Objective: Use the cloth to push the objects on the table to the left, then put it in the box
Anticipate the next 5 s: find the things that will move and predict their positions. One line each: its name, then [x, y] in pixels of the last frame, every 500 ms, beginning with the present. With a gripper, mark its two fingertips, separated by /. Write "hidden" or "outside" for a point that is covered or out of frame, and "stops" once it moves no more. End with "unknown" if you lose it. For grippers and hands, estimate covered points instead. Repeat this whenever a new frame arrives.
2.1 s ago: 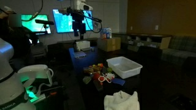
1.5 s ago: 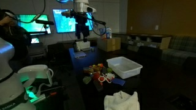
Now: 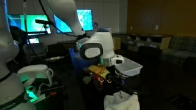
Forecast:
white cloth: [122, 102] [122, 102] [122, 102] [122, 102] [119, 103] [113, 103] [103, 96] [99, 90] [96, 84] [95, 80] [94, 77]
gripper: [117, 90]/[107, 84] [125, 103]/[114, 96] [130, 108]/[120, 100] outside/[121, 106] outside outside [98, 102]/[98, 102] [92, 90]/[92, 90] [89, 85]/[89, 85] [92, 80]/[92, 80] [90, 75]/[90, 75]

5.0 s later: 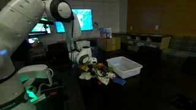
white cloth: [94, 77] [91, 73] [88, 71] [88, 68] [88, 67] [89, 66] [94, 67] [104, 74] [111, 81] [117, 85] [121, 87]
gripper: [90, 75]/[90, 75] [89, 70]/[89, 70] [87, 69]/[87, 69] [87, 66]/[87, 66] [87, 67]/[87, 67] [87, 63]/[87, 63] [93, 62]/[93, 62] [103, 69]/[103, 69] [111, 77]/[111, 77] [117, 83]/[117, 83] [121, 85]/[121, 85]

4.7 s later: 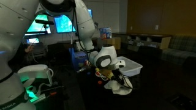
white cloth: [119, 86] [122, 87] [121, 86] [117, 83] [113, 81] [110, 77] [106, 74] [104, 70] [103, 67] [102, 65] [102, 63]
coiled white cable: [101, 75] [101, 75] [101, 75] [99, 75] [96, 75] [95, 74] [93, 73] [92, 72] stops
gripper: [118, 84]/[118, 84] [123, 85]/[123, 85] [121, 85]/[121, 85] [115, 82]/[115, 82] [110, 79]/[110, 79] [106, 76]/[106, 76] [104, 73]/[104, 73] [101, 69]/[101, 68] [100, 64]/[100, 64] [100, 62]/[100, 62] [99, 59]/[99, 59]

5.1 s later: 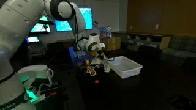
white cloth: [102, 63] [104, 68] [107, 78] [112, 90] [110, 91] [101, 87] [95, 82] [94, 77] [92, 73] [91, 69] [92, 66]
coiled white cable: [92, 71] [92, 72] [92, 72] [92, 72] hidden hidden [92, 70] [92, 68] [93, 66] [93, 64] [93, 63]
gripper: [100, 59]/[100, 59] [101, 65]/[101, 64] [105, 76]/[105, 76] [112, 89]/[112, 89] [106, 90]/[106, 90] [93, 86]/[93, 86] [91, 83]/[90, 83] [90, 79]/[90, 79] [87, 73]/[87, 73] [88, 68]/[88, 68] [89, 65]/[89, 65]

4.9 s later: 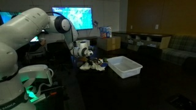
white cloth: [92, 67] [92, 65] [93, 63] [94, 59] [97, 55] [101, 55] [106, 53] [115, 54] [122, 59] [124, 66] [124, 69]
gripper: [89, 66]/[89, 66] [89, 63]/[89, 63] [89, 60]/[89, 60] [92, 56]/[92, 56] [94, 52]/[94, 52] [98, 50]/[98, 50] [105, 48]/[105, 48] [114, 49]/[114, 49] [122, 55]/[121, 55] [126, 55]/[122, 55] [128, 47]/[121, 48]

